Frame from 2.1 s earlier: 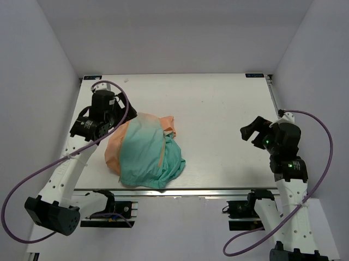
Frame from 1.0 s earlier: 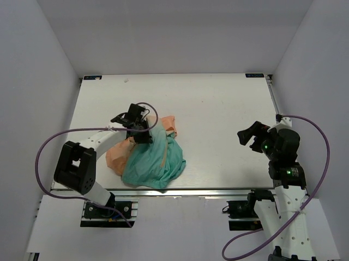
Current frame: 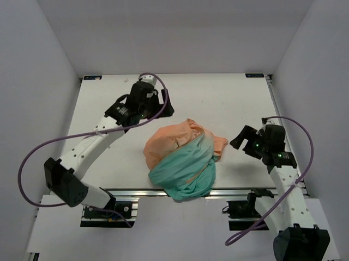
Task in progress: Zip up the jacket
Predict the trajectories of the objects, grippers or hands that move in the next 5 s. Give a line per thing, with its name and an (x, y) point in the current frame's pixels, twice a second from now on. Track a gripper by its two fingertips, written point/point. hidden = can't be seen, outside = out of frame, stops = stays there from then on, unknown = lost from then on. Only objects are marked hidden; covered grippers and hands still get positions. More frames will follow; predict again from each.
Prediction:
orange and teal jacket: (183, 159) (183, 159) (189, 147) (193, 113) (185, 105) (185, 148) (178, 142) (176, 140) (175, 138) (174, 122) (171, 116)
robot's left gripper: (156, 113)/(174, 111) (173, 133)/(187, 132) (187, 123)/(187, 123) (156, 66)/(156, 66) (112, 67)/(112, 67) (152, 51)/(152, 51) (149, 97)/(164, 94) (142, 122)/(157, 118) (156, 152)/(170, 147) (152, 122)/(165, 117) (145, 130)/(162, 127)
robot's right gripper: (230, 142)/(244, 149) (216, 149)/(230, 155) (220, 131)/(220, 131) (251, 70)/(251, 70) (305, 70)/(305, 70) (251, 65)/(251, 65) (225, 96)/(241, 99) (218, 130)/(234, 132) (212, 155)/(228, 158) (212, 129)/(226, 134) (216, 127)/(232, 132)

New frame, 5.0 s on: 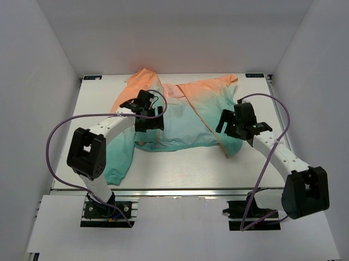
robot's left gripper: (146, 131)/(162, 129) (147, 139)/(153, 139) (151, 131)/(151, 131) (163, 132)/(163, 132) (169, 165)/(172, 165) (164, 157)/(181, 157) (186, 149)/(201, 150) (175, 141)/(190, 139) (167, 136)/(181, 134) (161, 135)/(176, 134) (154, 137)/(170, 135)
robot's right gripper: (217, 129)/(232, 134) (218, 137)/(234, 141) (218, 138)/(234, 142) (219, 141)/(235, 145) (220, 145)/(236, 148) (220, 144)/(236, 146) (218, 146)/(234, 147) (211, 152)/(226, 153) (187, 161)/(201, 159) (196, 153)/(210, 152) (195, 158)/(207, 156)

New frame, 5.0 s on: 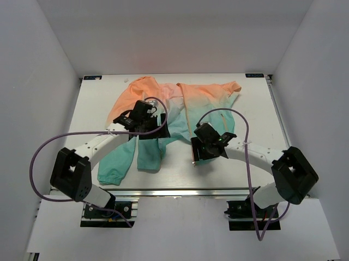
robot's left gripper: (153, 137)/(169, 136) (148, 141)/(164, 139) (147, 142)/(163, 139) (146, 141)/(163, 139) (146, 141)/(163, 139) (145, 139)/(162, 137) (175, 142)/(187, 142) (191, 139)/(197, 139) (196, 138)/(196, 138) stops
robot's right gripper: (195, 158)/(207, 156) (194, 161)/(206, 159) (192, 161)/(204, 158) (195, 161)/(206, 158) (194, 161)/(203, 159) (196, 158)/(196, 158) (196, 151)/(196, 151) (195, 152)/(195, 152) (192, 153)/(199, 151) (190, 153)/(202, 150) (186, 149)/(198, 148)

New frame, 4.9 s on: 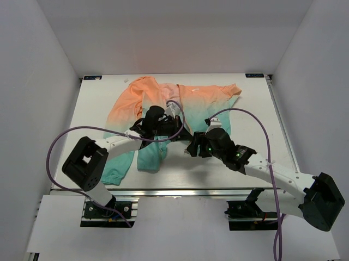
robot's left gripper: (194, 138)/(194, 138) (195, 136)/(195, 136) (194, 136)/(194, 136) (193, 136)/(193, 136) (194, 136)/(194, 136) (194, 135)/(194, 135) (193, 135)/(193, 135) (189, 137)/(195, 135) (157, 153)/(174, 151) (151, 163)/(163, 163) (150, 167)/(160, 167)
robot's right gripper: (187, 148)/(199, 147) (186, 150)/(196, 149) (186, 150)/(194, 149) (185, 150)/(192, 149) (188, 148)/(191, 148) (189, 150)/(191, 150) (189, 150)/(190, 150) (191, 151)/(191, 151) (196, 151)/(196, 151) (198, 152)/(198, 152) (199, 153)/(199, 153)

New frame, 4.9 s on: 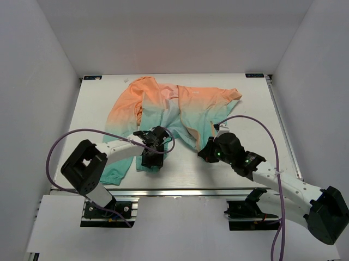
robot's left gripper: (150, 167)/(160, 167) (153, 167)/(155, 167) (163, 153)/(164, 153) (177, 136)/(178, 136) (183, 135)/(183, 136) (183, 136)/(184, 136) stops
robot's right gripper: (199, 153)/(199, 153) (201, 154)/(201, 154) (198, 151)/(198, 151) (191, 146)/(191, 146) (188, 145)/(188, 145) stops

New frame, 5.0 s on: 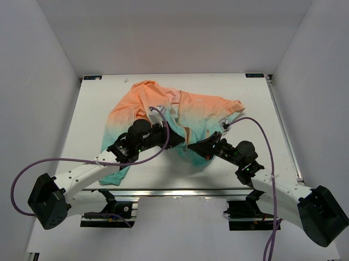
robot's left gripper: (184, 139)/(184, 139) (184, 138)/(184, 138) (184, 138)/(185, 138) (184, 138)/(185, 138) (184, 139)/(185, 140) (184, 140)/(185, 140) (184, 142)/(185, 143) (184, 147)/(188, 148) (184, 147)/(189, 148) (189, 146)/(190, 146) (189, 148)/(189, 148)

